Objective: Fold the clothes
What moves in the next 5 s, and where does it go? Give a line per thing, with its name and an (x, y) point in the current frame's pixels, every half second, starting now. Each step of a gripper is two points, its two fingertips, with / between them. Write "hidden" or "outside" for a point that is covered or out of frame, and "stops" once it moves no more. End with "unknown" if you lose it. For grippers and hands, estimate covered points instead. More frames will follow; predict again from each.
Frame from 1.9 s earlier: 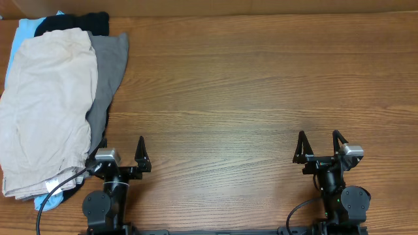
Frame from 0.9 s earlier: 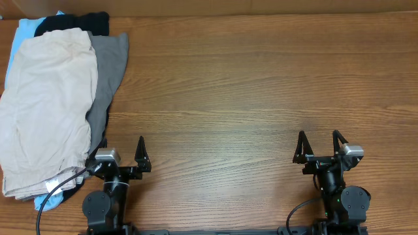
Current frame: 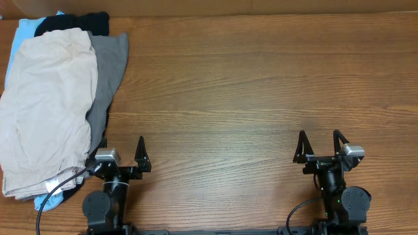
beige shorts: (47, 111) (47, 111) (47, 111) (47, 111) (47, 111) (47, 111) (47, 111) (54, 112) (109, 104) (193, 90) (210, 87)
robot's left gripper: (107, 139)/(141, 138) (102, 137)/(137, 135) (85, 120)/(125, 116) (75, 76)/(117, 75) (39, 88)/(75, 80) (3, 127)/(32, 111) (24, 126)/(26, 125) (65, 91)/(65, 91) (199, 57)/(199, 57) (272, 85)/(293, 102) (224, 34)/(253, 45)
robot's right gripper: (302, 131)/(334, 131) (304, 129)/(337, 126) (311, 120)/(348, 114) (305, 78)/(340, 79) (279, 75)/(304, 78) (276, 81)/(300, 84) (276, 83)/(301, 87) (281, 81)/(302, 85) (336, 77)/(355, 90) (347, 80)/(368, 95) (334, 85)/(356, 98)

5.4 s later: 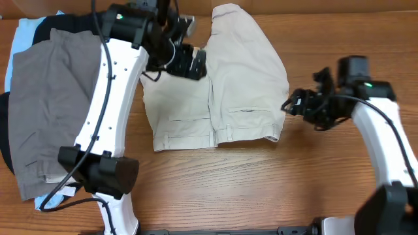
beige shorts: (210, 87) (210, 87) (210, 87) (212, 86) (214, 83) (217, 80) (232, 80) (250, 81) (250, 87) (246, 94) (243, 96)
robot's left gripper: (173, 69)/(204, 74) (163, 111)/(191, 113) (146, 138)/(178, 136) (142, 144)/(167, 138) (157, 144)/(167, 141) (161, 115)/(161, 115) (158, 26)/(159, 26) (132, 37)/(133, 37) (134, 73)/(135, 73) (168, 53)/(168, 53) (159, 29)/(177, 26)
robot's right gripper: (282, 109)/(303, 118) (263, 125)/(283, 135) (263, 120)/(279, 128) (263, 120)/(278, 127) (266, 120)/(275, 125) (280, 123)/(280, 123) (340, 70)/(341, 70) (395, 72)/(395, 72) (385, 118)/(386, 118) (347, 73)/(347, 74) (309, 38)/(312, 40)

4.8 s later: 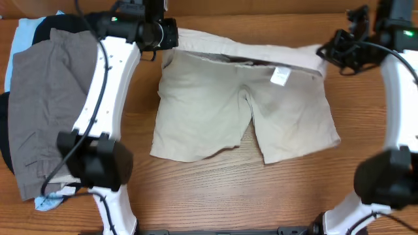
beige shorts: (243, 98) (244, 92) (244, 86) (244, 86) (244, 86) (244, 86) (244, 86) (248, 86) (254, 87) (262, 90) (270, 93)
robot's left gripper: (169, 37)/(170, 37) (148, 8)/(177, 3) (143, 7)/(176, 7) (133, 27)/(170, 32) (131, 38)/(167, 42) (146, 48)/(178, 54) (158, 52)/(187, 59) (159, 40)/(188, 48) (160, 32)/(189, 41) (168, 49)/(194, 55) (173, 37)/(195, 44)
robot's right gripper: (318, 52)/(319, 52) (301, 13)/(322, 21) (297, 44)/(322, 58) (296, 71)/(325, 86) (254, 113)/(282, 121) (258, 131)/(286, 140) (266, 142)/(267, 143) (282, 143)/(284, 144) (321, 130)/(325, 133) (351, 115)/(360, 127) (348, 80)/(370, 102)

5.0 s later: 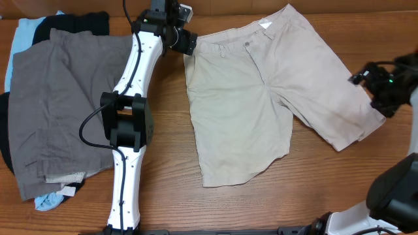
beige shorts: (270, 93) (261, 98) (251, 103) (244, 107) (240, 108) (239, 108) (242, 110) (247, 113) stops
robot's left gripper: (173, 37)/(195, 44) (187, 48)/(203, 54) (162, 73)/(179, 75) (130, 101)/(158, 100) (129, 65)/(159, 65) (120, 30)/(156, 30) (122, 28)/(158, 29) stops
robot's right gripper: (348, 80)/(370, 102) (317, 81)/(341, 100) (300, 85)/(326, 102) (285, 111)/(311, 127) (259, 129)/(287, 142) (255, 153)/(279, 166) (275, 159)/(277, 160) (278, 139)/(288, 145) (291, 148)/(302, 156) (301, 158)/(308, 166) (284, 150)/(290, 158)

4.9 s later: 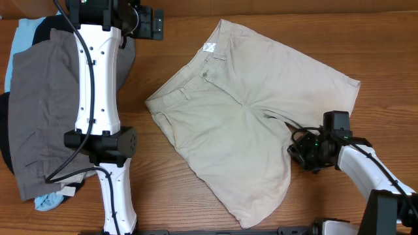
beige shorts: (248, 114) (253, 114) (258, 114) (261, 114) (262, 115) (262, 116) (261, 116) (256, 116) (239, 114) (232, 114) (232, 114)
robot's left gripper: (124, 28)/(160, 29) (125, 28)/(160, 29) (126, 28)/(162, 29) (127, 26)/(163, 28) (173, 13)/(202, 23) (208, 57)/(229, 72) (206, 68)/(226, 83) (192, 72)/(216, 84) (159, 88)/(187, 88) (156, 90)/(183, 90) (145, 53)/(177, 52)
robot's right gripper: (287, 150)/(293, 158) (273, 151)/(278, 157) (286, 163)/(286, 163) (325, 142)/(338, 152) (299, 125)/(323, 144) (292, 120)/(315, 141) (292, 122)/(315, 142) (292, 122)/(315, 143) (292, 129)/(316, 149) (272, 147)/(289, 158) (285, 150)/(285, 150)

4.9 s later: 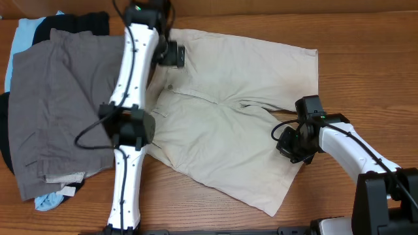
beige shorts: (232, 114) (232, 114) (232, 114) (232, 114) (233, 113) (241, 108) (245, 107) stops
robot's left gripper: (149, 65)/(179, 65) (132, 35)/(168, 34) (128, 35)/(165, 34) (128, 34)/(165, 33) (128, 34)/(165, 34) (128, 34)/(165, 34) (128, 33)/(165, 34) (114, 27)/(157, 26) (111, 98)/(149, 83) (143, 142)/(164, 123) (157, 155)/(175, 135)
robot's right gripper: (283, 153)/(283, 153) (301, 145)/(301, 145) (312, 129)/(312, 129) (304, 131)/(313, 140) (304, 143)/(304, 143) (321, 123)/(321, 123) (335, 96)/(344, 103) (356, 99)/(376, 117) (353, 132)/(382, 163) (317, 144)/(339, 173) (312, 152)/(331, 180)

